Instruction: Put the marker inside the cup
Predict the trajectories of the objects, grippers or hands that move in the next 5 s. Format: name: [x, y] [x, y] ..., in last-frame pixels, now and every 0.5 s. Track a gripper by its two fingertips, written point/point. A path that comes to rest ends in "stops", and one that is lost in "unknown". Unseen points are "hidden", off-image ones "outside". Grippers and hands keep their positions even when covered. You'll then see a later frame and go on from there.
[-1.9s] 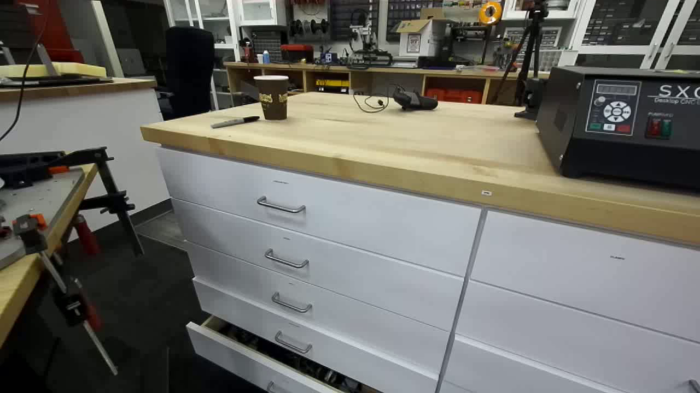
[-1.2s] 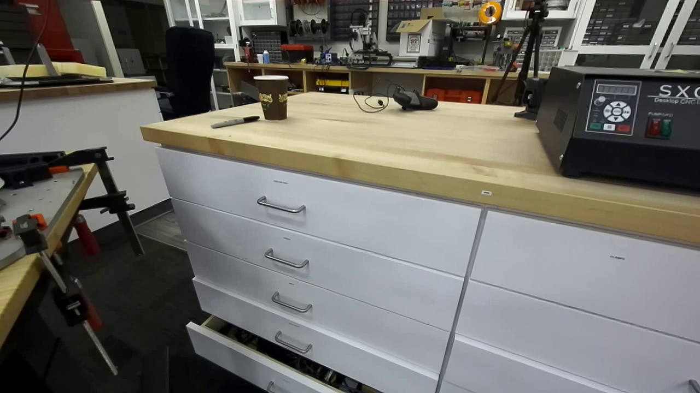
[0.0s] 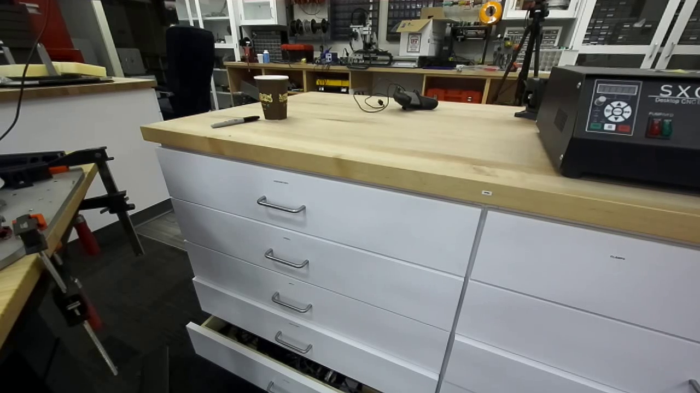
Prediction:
black robot gripper: outside outside outside [250, 91]/[233, 87] [235, 104]/[222, 99] [220, 113]/[212, 107] [212, 119]/[205, 112] [215, 120]/[207, 114] [225, 120]/[215, 114] [229, 120]/[220, 114] [229, 122]/[220, 117]

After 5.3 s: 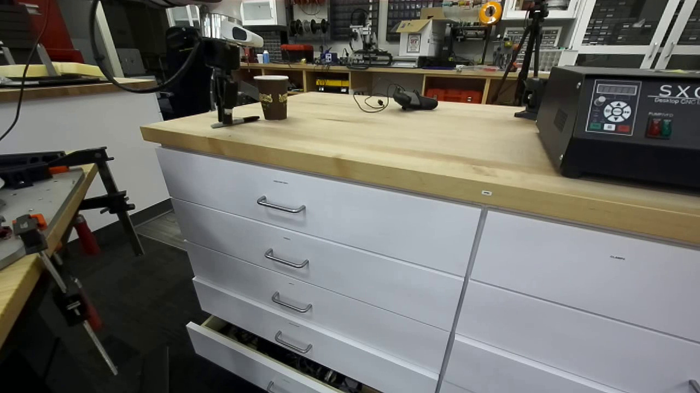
gray marker with black cap: [235, 121] [232, 117] [229, 114] [230, 90] [230, 69] [227, 60] [227, 48] [229, 50] [235, 58] [242, 66] [248, 67]
black robot gripper: [229, 126]/[221, 121] [225, 121]/[219, 117] [221, 117]/[218, 114] [222, 93]/[219, 90] [223, 71]/[219, 68] [220, 62]/[217, 59] [221, 50]/[218, 47] [223, 52]/[220, 48] [231, 59]/[227, 56] [238, 66]/[235, 62] [245, 67]/[242, 64]

